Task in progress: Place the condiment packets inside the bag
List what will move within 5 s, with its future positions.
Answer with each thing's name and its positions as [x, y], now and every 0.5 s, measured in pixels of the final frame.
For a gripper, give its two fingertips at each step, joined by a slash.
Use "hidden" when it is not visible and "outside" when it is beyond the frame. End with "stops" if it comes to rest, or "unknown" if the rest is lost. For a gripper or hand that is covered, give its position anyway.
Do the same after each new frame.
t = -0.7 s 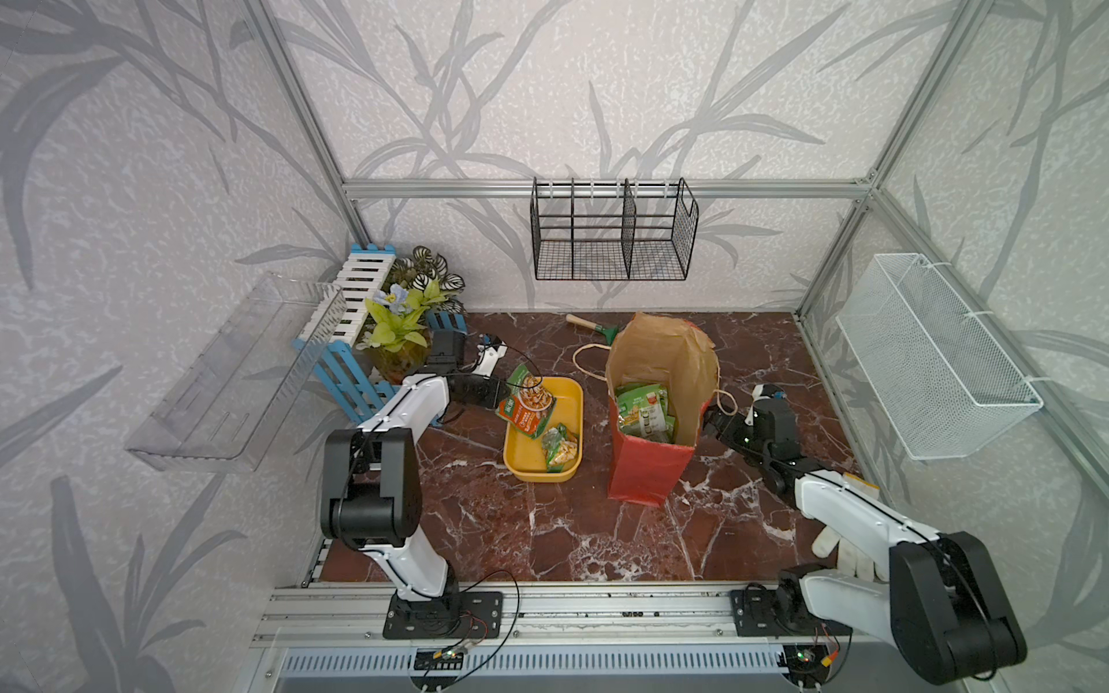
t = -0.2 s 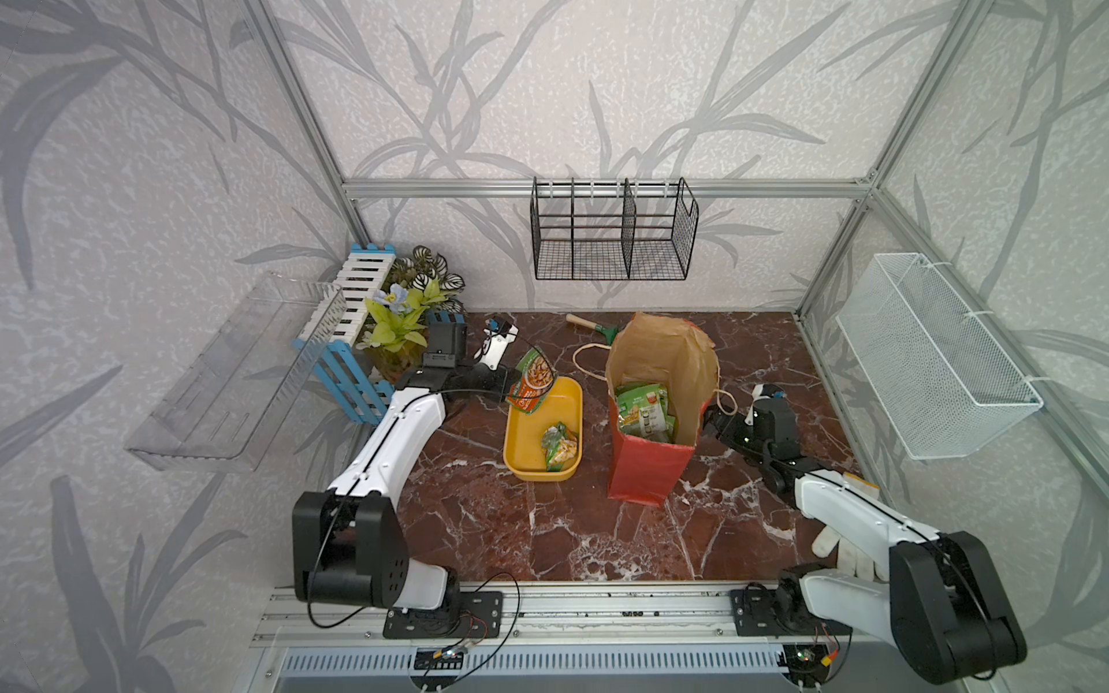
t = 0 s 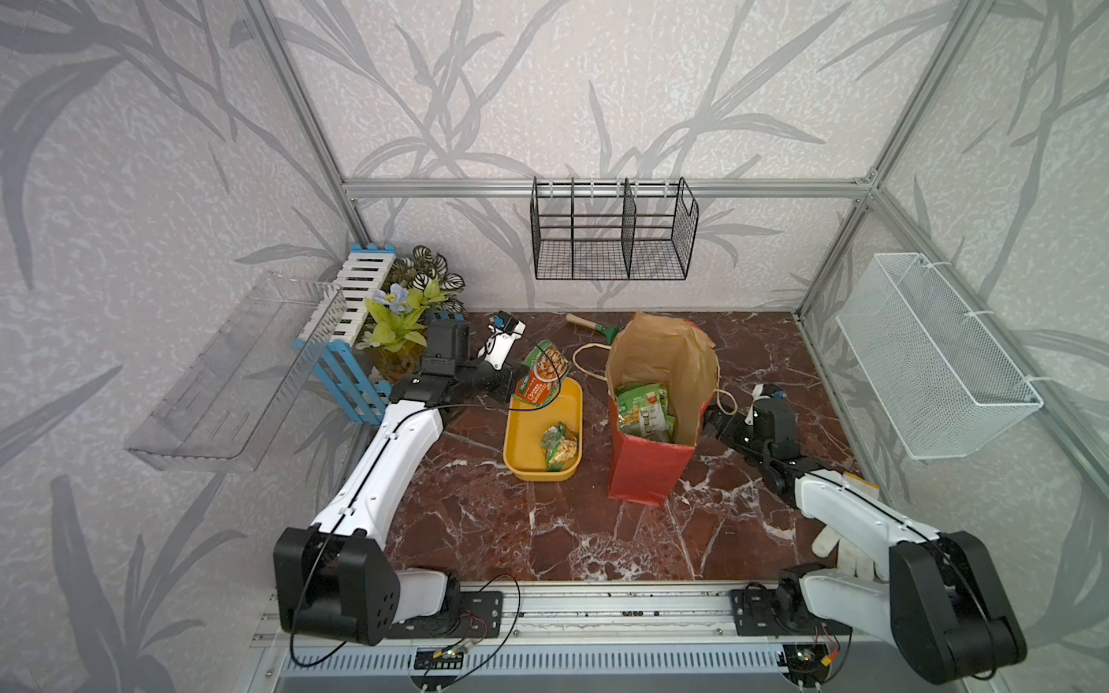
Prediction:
orange and green condiment packet: [542, 372] [570, 343] [610, 331] [660, 317] [672, 359] [643, 404] stops
green and yellow condiment packet: [560, 447] [560, 447] [560, 447] [560, 447] [560, 447] [560, 447] [560, 447] [560, 447] [560, 447] [564, 451] [559, 418]
left gripper: [527, 374]/[529, 367] [548, 350]/[548, 343] [585, 338]/[585, 331] [624, 315]/[624, 308] [646, 357]/[646, 350] [639, 418]/[660, 392] [543, 430]/[564, 407] [538, 457]/[556, 436] [551, 461]/[565, 446] [550, 450]/[558, 441] [543, 411]/[549, 404]

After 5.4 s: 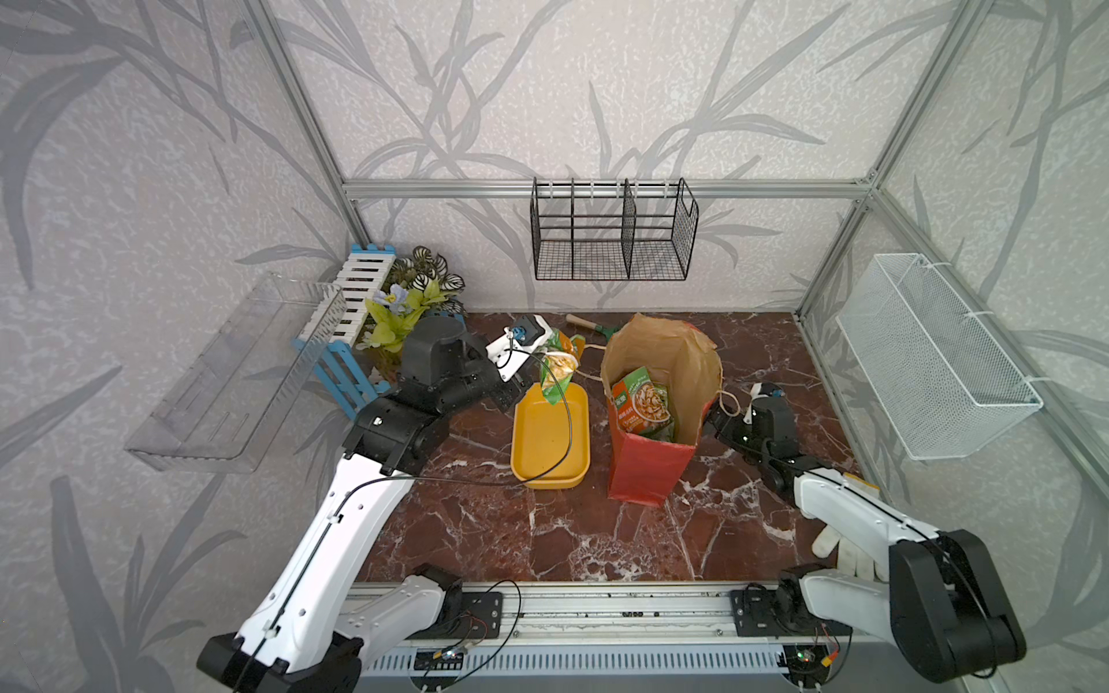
green and yellow condiment packet: [560, 367] [613, 367] [642, 381] [646, 397] hidden hidden hidden hidden hidden hidden hidden
left gripper: [541, 366]/[544, 359] [597, 358]/[601, 352] [628, 371]/[640, 358] [599, 386]/[617, 367] [515, 399]/[526, 380] [484, 423]/[491, 401] [486, 442]/[489, 420] [489, 449]/[488, 429] [494, 431]/[490, 414] stops
right gripper: [707, 421]/[710, 414] [707, 421]/[710, 414] [707, 421]/[710, 414] [706, 423]/[712, 412] [711, 427]/[721, 408] [729, 428]/[738, 407] [734, 431]/[742, 410] [728, 433]/[735, 415] stops

